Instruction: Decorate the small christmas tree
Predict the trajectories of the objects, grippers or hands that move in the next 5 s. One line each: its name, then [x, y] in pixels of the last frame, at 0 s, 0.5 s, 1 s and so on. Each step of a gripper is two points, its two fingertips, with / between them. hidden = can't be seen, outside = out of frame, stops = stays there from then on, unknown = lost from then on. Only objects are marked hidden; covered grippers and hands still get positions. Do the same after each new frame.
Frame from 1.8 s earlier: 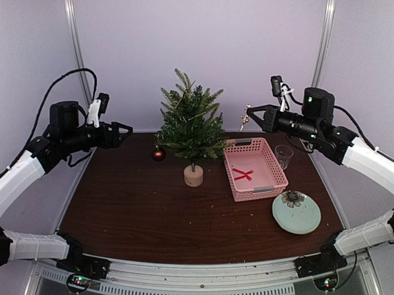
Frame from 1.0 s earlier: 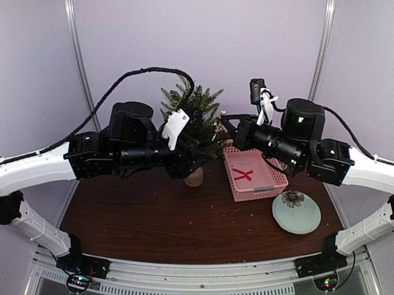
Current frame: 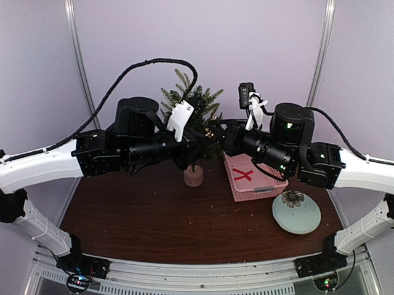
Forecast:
gold berry sprig: [211, 130] [207, 141] [204, 148] [206, 149] [205, 146] [201, 134] [200, 128] [198, 129] hidden hidden [193, 138]
robot's left gripper: [208, 140]/[209, 140] [198, 145]/[198, 145] [200, 156]/[200, 156] [202, 157]/[202, 157] [201, 154]/[202, 158] [175, 136]/[187, 162] [137, 117]/[159, 129] stops
robot's right gripper: [209, 124]/[214, 123] [220, 125]/[235, 123] [213, 141]/[224, 138] [210, 146]/[215, 145] [213, 145]/[213, 145] [216, 132]/[216, 132] [202, 129]/[202, 129] [203, 128]/[203, 128] [196, 137]/[196, 137] [192, 137]/[201, 135] [210, 133]/[226, 129]

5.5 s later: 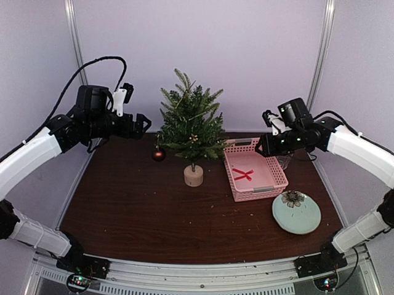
red ribbon bow: [243, 175] [243, 174] [242, 173] [241, 173] [241, 173] [247, 142] [243, 122] [227, 140] [214, 149] [205, 153] [203, 135]
robot's left gripper: [128, 119]/[150, 123] [129, 117]/[151, 119] [130, 118]/[153, 119] [130, 118]/[152, 119] [131, 119]/[153, 120] [130, 121]/[151, 122] [131, 121]/[150, 122] [167, 116]/[172, 126] [205, 140]/[208, 149] [208, 142]/[209, 147] [208, 144]/[208, 144]
robot's right gripper: [255, 150]/[264, 150] [244, 170]/[251, 170] [246, 176]/[252, 176] [244, 173]/[250, 172] [246, 172]/[246, 172] [253, 141]/[253, 141] [252, 120]/[252, 120] [235, 135]/[235, 135] [219, 147]/[219, 147] [213, 145]/[213, 145] [211, 150]/[213, 132]

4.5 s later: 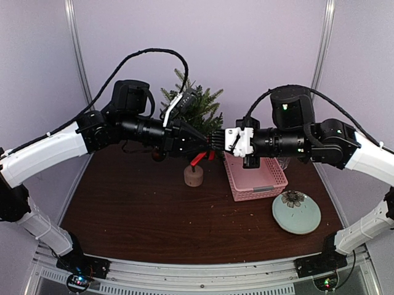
red ribbon bow: [204, 153] [203, 134] [201, 115] [211, 115] [219, 119] [222, 115] [223, 113] stops
robot's left gripper: [208, 143]/[209, 147] [208, 144]/[208, 144] [201, 115]/[201, 115] [212, 111]/[212, 111] [222, 114]/[222, 114] [224, 111]/[224, 111] [227, 114]/[227, 114] stops
robot's right gripper: [213, 144]/[213, 144] [211, 150]/[213, 130] [225, 120]/[231, 116] [230, 103]/[234, 106] [226, 110]/[229, 113] [226, 107]/[230, 111] [225, 101]/[228, 104] [227, 105]/[231, 111] [233, 102]/[239, 114] [232, 107]/[234, 114] [229, 101]/[230, 107]

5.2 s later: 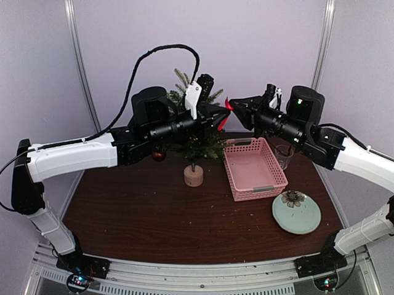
red ribbon bow: [226, 112] [238, 113] [239, 111] [230, 110] [224, 113] [218, 117] stops
robot's left gripper: [229, 112]/[229, 112] [220, 106]/[236, 121] [174, 87]/[195, 96] [158, 94]/[180, 101] [143, 88]/[166, 93] [142, 89]/[165, 94] [142, 91]/[165, 96] [140, 93]/[163, 98] [140, 93]/[163, 98] [124, 101]/[146, 100] [107, 119]/[127, 113]
robot's right gripper: [230, 102]/[231, 104] [242, 104]/[242, 104] [240, 103]/[240, 103] [229, 102]/[229, 102] [222, 104]/[222, 104] [216, 108]/[216, 108] [212, 109]/[217, 113] [212, 109]/[220, 113] [214, 102]/[224, 108] [229, 87]/[244, 98] [267, 104]/[284, 113]

